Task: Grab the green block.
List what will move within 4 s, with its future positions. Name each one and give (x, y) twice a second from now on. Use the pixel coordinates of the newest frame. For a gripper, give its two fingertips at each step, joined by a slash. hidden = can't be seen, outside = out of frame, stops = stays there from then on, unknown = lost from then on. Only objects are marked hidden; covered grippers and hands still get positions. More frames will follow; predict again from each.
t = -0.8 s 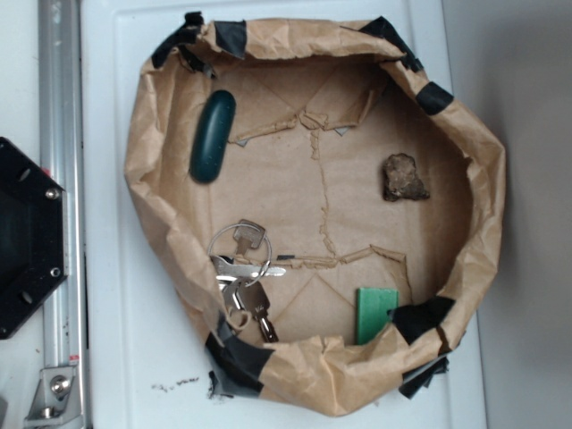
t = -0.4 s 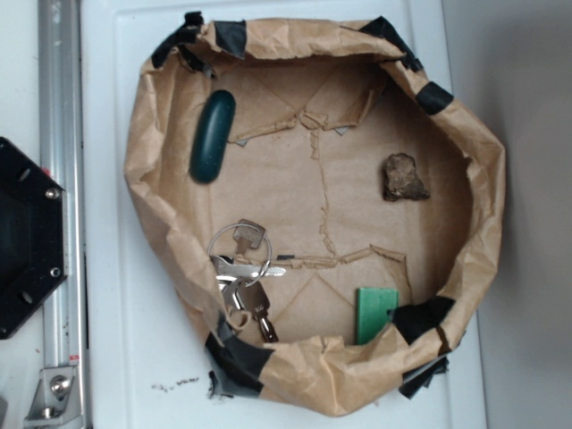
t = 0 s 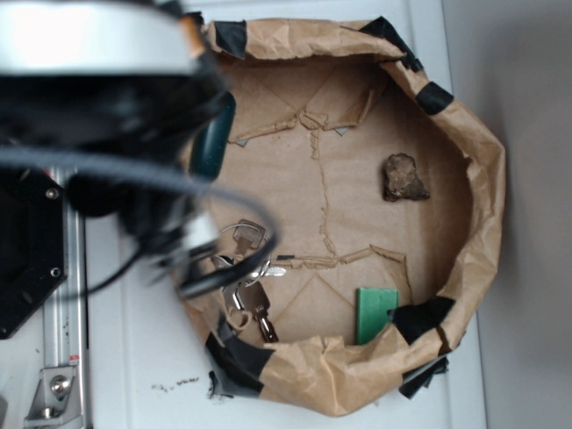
green block: (377, 318) (377, 318) (377, 318) (377, 318) (377, 318) (388, 317) hidden (358, 215) (329, 193)
black robot gripper: (147, 183)/(134, 232) (352, 157)/(343, 225) (414, 173)/(405, 250) (384, 187)/(375, 264) (375, 237)/(359, 308) (404, 293)/(374, 324) (399, 285)/(363, 303) (383, 218)/(342, 212) (352, 177)/(309, 168)

